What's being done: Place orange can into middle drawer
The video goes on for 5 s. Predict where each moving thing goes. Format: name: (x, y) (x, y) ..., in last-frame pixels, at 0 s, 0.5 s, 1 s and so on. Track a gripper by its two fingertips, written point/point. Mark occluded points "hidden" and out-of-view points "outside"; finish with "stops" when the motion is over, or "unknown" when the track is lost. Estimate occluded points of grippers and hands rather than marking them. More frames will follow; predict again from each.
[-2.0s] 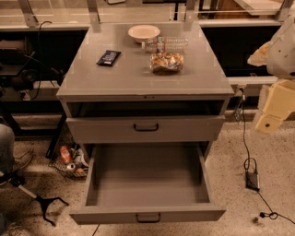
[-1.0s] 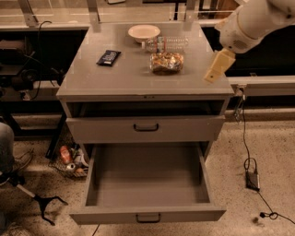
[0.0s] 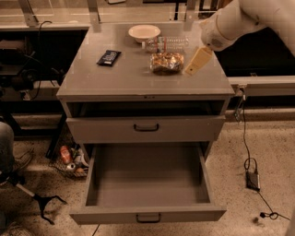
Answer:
orange can: (166, 62) (166, 62) (166, 62) (166, 62) (166, 62) (165, 64) (165, 65) (168, 64) (175, 59) (172, 66) (168, 73)
robot gripper: (185, 75)/(199, 24) (174, 74)/(190, 28) (166, 75)/(181, 33) (158, 76)/(172, 37) (153, 75)/(164, 45) (150, 71)/(158, 51) (151, 69)/(156, 55) (153, 66)/(159, 53) (159, 61)/(165, 48) (156, 67)/(162, 54) (153, 72)/(158, 60)

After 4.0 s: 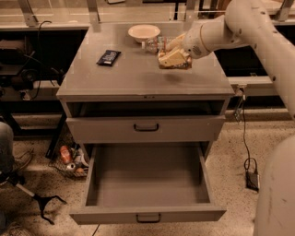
orange can: (175, 59) (172, 66) (168, 73) (165, 78) (163, 79) (161, 80) (160, 82) (160, 93) (154, 138) (141, 170) (121, 154)
robot gripper: (159, 61)/(165, 48) (156, 67)/(162, 54) (153, 72)/(158, 60) (149, 76)/(155, 64) (147, 78)/(152, 66) (145, 80)/(150, 68) (145, 85)/(152, 65) (147, 92)/(157, 59) (147, 93)/(159, 56) (153, 93)/(165, 56) (169, 90)/(186, 55)

